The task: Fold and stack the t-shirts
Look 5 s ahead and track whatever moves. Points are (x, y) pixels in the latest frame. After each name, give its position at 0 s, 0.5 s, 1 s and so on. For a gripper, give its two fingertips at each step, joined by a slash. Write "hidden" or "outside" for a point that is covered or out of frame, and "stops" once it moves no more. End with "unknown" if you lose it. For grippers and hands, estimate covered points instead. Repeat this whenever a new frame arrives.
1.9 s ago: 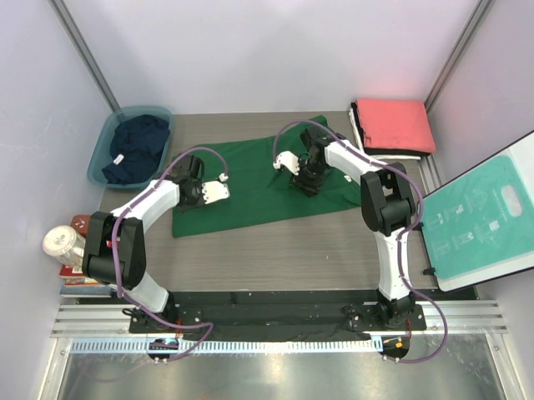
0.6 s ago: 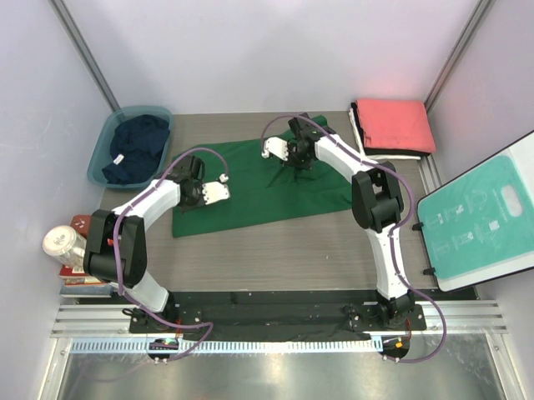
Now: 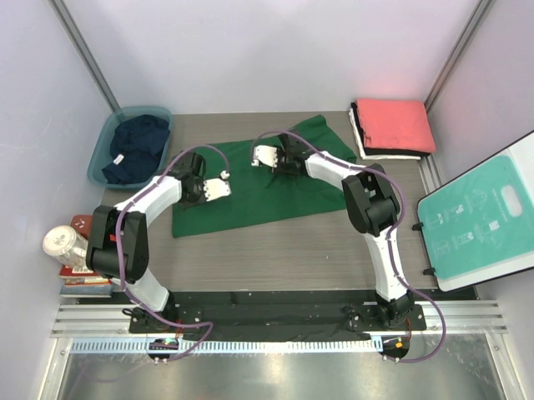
green t-shirt: (267, 180) (268, 179) (268, 178) (268, 178) (268, 178) (269, 177) (269, 177) (271, 184) (275, 197) (278, 210) (278, 212)
robot's left gripper: (187, 202)/(187, 203) (189, 201)/(189, 202) (190, 206)/(190, 206) (190, 222)/(190, 222) (189, 224)/(189, 224) (188, 225)/(188, 225) (188, 225)/(188, 225) (186, 232)/(186, 232) (184, 248)/(184, 248) (183, 235)/(183, 254) (175, 168)/(187, 192)
robot's right gripper: (287, 170)/(289, 158) (283, 157)/(287, 141) (338, 146)/(341, 140) (349, 194)/(349, 194) (354, 195)/(354, 195) (360, 185)/(360, 185) (360, 188)/(360, 188) (366, 204)/(366, 204) (374, 237)/(374, 237) (375, 242)/(382, 228) (343, 148)/(357, 140)

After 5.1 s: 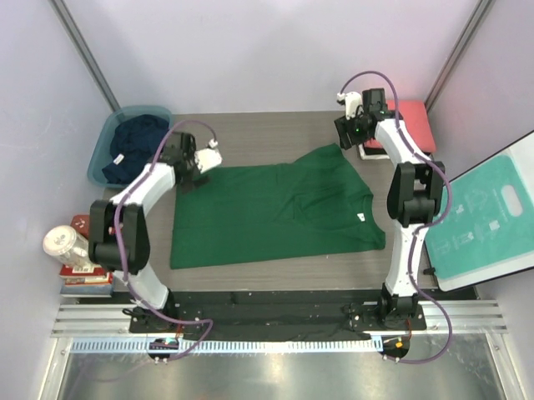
robot's left gripper: (173, 162)/(185, 185) (181, 153)/(188, 166) (190, 175)/(195, 184) (189, 173)/(194, 181) (191, 178)/(191, 178) (190, 181)/(190, 181) (191, 185)/(191, 185) (189, 182)/(189, 182) (184, 168)/(184, 168) (185, 188)/(185, 188) (182, 194)/(182, 194)
robot's right gripper: (342, 146)/(356, 139) (334, 146)/(348, 141) (334, 148)/(347, 143) (334, 150)/(346, 145) (333, 150)/(345, 146) (326, 152)/(337, 149) (330, 149)/(330, 149) (335, 132)/(335, 132) (338, 138)/(338, 138) (345, 162)/(345, 162) (353, 175)/(353, 175)

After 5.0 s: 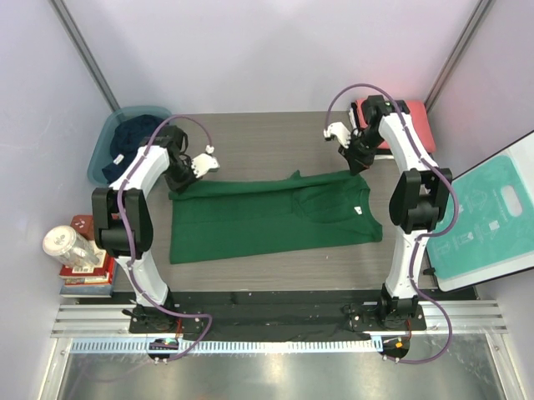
robot's left gripper: (182, 193)/(182, 193) (178, 204)/(182, 219) (178, 187)/(183, 200) (179, 188)/(183, 201) (179, 188)/(184, 201) (180, 188)/(184, 201) (180, 189)/(185, 202) (182, 189)/(186, 202) (182, 189)/(186, 202) (182, 190)/(186, 203) (183, 202)/(186, 212)
robot's right gripper: (352, 174)/(352, 174) (354, 198)/(355, 189) (347, 179)/(350, 170) (340, 177)/(346, 169) (337, 173)/(342, 169) (337, 171)/(344, 167) (343, 174)/(348, 171) (342, 174)/(346, 172) (338, 175)/(341, 173) (340, 168)/(340, 168) (337, 162)/(337, 162)

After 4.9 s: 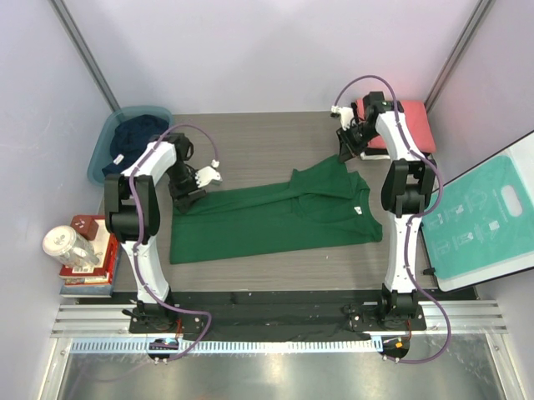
robot's left gripper: (183, 201)/(186, 213) (185, 208)/(185, 208) (187, 191)/(189, 199) (190, 202)/(190, 208) (187, 195)/(187, 202) (186, 193)/(186, 204) (186, 185)/(185, 201) (183, 191)/(182, 206) (183, 196)/(182, 210) (183, 205)/(183, 205) (182, 200)/(182, 204)

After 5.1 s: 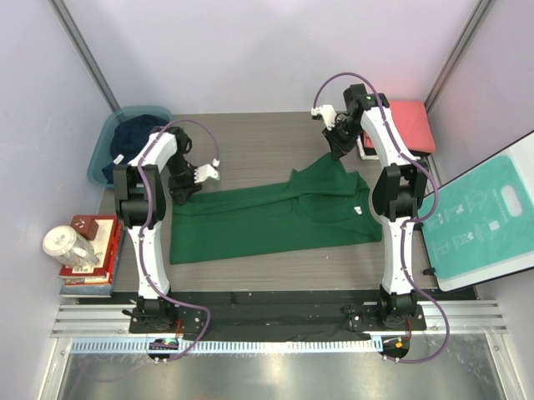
robot's left gripper: (182, 199)/(182, 205) (182, 200)/(182, 208) (182, 202)/(182, 212) (183, 207)/(183, 208) (183, 196)/(183, 205) (184, 203)/(185, 212) (181, 201)/(181, 209) (177, 203)/(177, 211) (177, 209)/(177, 210) (176, 206)/(176, 206) (174, 197)/(174, 198)

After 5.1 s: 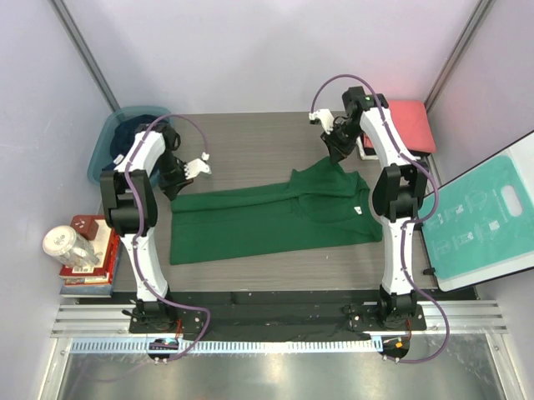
robot's left gripper: (173, 200)/(173, 200) (171, 204)/(171, 204) (172, 212)/(172, 213) (173, 219)/(173, 219) (172, 221)/(172, 221) (172, 227)/(171, 227) (169, 230)/(168, 236) (168, 198)/(168, 211) (176, 208)/(178, 220) stops
robot's right gripper: (331, 163)/(332, 163) (335, 170)/(335, 169) (335, 194)/(335, 193) (343, 201)/(343, 201) (349, 206)/(349, 205) (349, 221)/(349, 221) (358, 237)/(357, 231) (350, 212)/(350, 205) (322, 202)/(323, 198) (312, 201)/(313, 195) (309, 202)/(309, 202)

